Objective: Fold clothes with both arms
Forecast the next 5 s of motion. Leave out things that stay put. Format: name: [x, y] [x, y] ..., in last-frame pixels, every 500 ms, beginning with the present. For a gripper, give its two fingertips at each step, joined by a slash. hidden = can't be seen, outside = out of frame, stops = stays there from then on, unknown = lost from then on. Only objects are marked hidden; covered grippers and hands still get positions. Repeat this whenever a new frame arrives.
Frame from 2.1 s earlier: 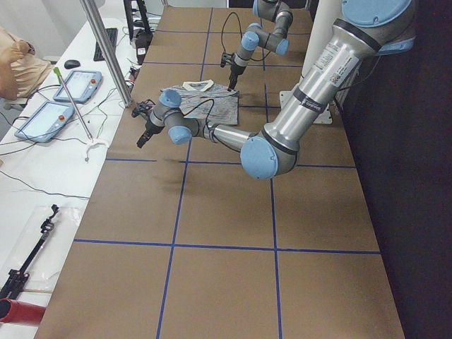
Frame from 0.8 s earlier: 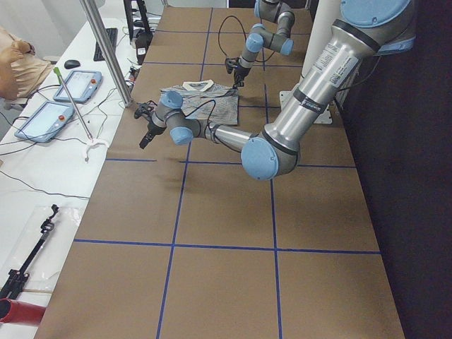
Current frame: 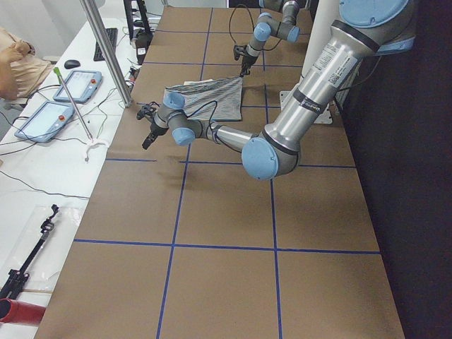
robot's left gripper: [145, 148]/[155, 137] [146, 148]/[155, 137] [147, 148]/[157, 137] [148, 150]/[158, 139] [149, 152]/[158, 140] [149, 152]/[158, 140] [149, 153]/[158, 141] [149, 153]/[158, 141] [149, 153]/[158, 141] [150, 152]/[159, 140] [165, 140]/[172, 127]
robot's right gripper: [241, 78]/[241, 77] [235, 79]/[234, 70] [211, 83]/[212, 72] [202, 89]/[202, 86] [203, 93]/[203, 90] [203, 92]/[203, 90] [203, 91]/[203, 91] [198, 84]/[198, 84] [201, 79]/[201, 79] [200, 81]/[199, 74] [202, 77]/[202, 68]

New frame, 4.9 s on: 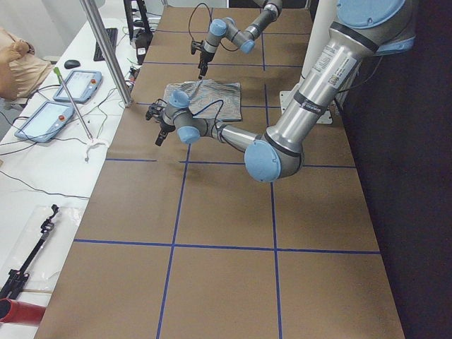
robot's left gripper: [160, 144]/[167, 131] [199, 124]/[202, 109] [231, 116]/[230, 102] [239, 120]/[237, 112] [239, 121]/[237, 113] [239, 122]/[236, 114] [238, 120]/[236, 114] [237, 115]/[237, 115] stops
robot's right gripper: [200, 79]/[200, 70] [216, 66]/[219, 62] [224, 64]/[229, 64] [224, 65]/[230, 64] [225, 65]/[230, 64] [225, 65]/[230, 64] [225, 65]/[230, 64] [225, 66]/[230, 65] [226, 77]/[233, 74] [227, 88]/[235, 83] [228, 90]/[235, 85]

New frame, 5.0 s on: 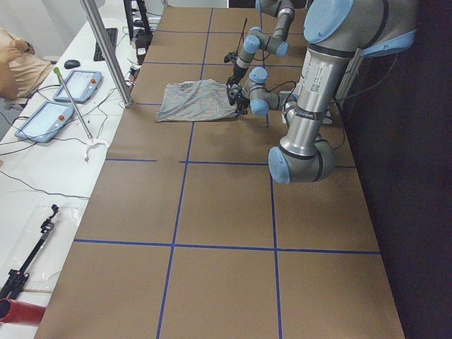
striped shirt with white collar: [201, 101] [201, 101] [201, 101] [201, 101] [202, 100] [207, 96] [212, 98] [217, 101] stops
robot's left gripper: [237, 112]/[237, 112] [237, 111]/[237, 111] [237, 110]/[237, 110] [237, 110]/[237, 110] [237, 110]/[237, 109] [242, 93]/[242, 93] [251, 81]/[251, 81] [226, 91]/[226, 90] [208, 98]/[208, 97] [202, 107]/[202, 106] [200, 112]/[200, 109]
robot's right gripper: [228, 91]/[236, 85] [228, 92]/[236, 86] [229, 92]/[236, 87] [230, 92]/[234, 89] [232, 90]/[232, 89] [235, 76]/[236, 76] [246, 62]/[247, 62] [235, 69]/[235, 69] [215, 78]/[215, 78] [207, 85]/[208, 85] [205, 87]/[209, 84]

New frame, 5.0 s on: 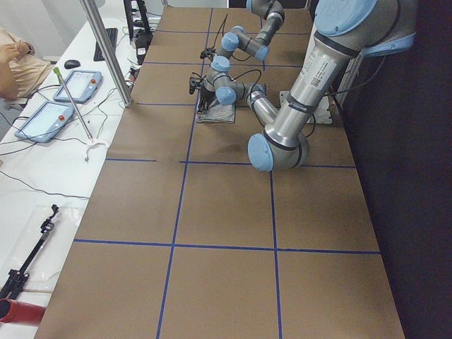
robot's left gripper: [199, 111]/[199, 109] [191, 116]/[194, 103] [189, 118]/[194, 104] [190, 119]/[194, 105] [191, 119]/[195, 106] [199, 118]/[201, 105] [200, 121]/[202, 109] [188, 127]/[191, 117] [174, 127]/[178, 116] [178, 114]/[185, 103] [166, 133]/[179, 122]
robot's right gripper: [205, 87]/[209, 84] [207, 91]/[214, 83] [215, 99]/[220, 89] [202, 97]/[207, 86] [182, 85]/[187, 74] [179, 78]/[184, 69] [182, 76]/[186, 67] [182, 76]/[187, 67] [184, 75]/[188, 67] [195, 59]/[198, 51] [210, 17]/[209, 10]

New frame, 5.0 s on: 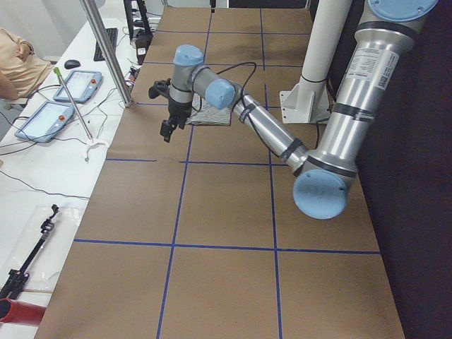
robot's left gripper: [166, 139]/[180, 127] [175, 169]/[186, 153] [176, 175]/[187, 159] [186, 216]/[194, 194] [193, 236]/[199, 212] [196, 248]/[202, 223] [199, 250]/[205, 225] stops
robot's right gripper: [212, 15]/[211, 8] [226, 4]/outside [229, 6]/[228, 0] [232, 11]/[232, 6] stops

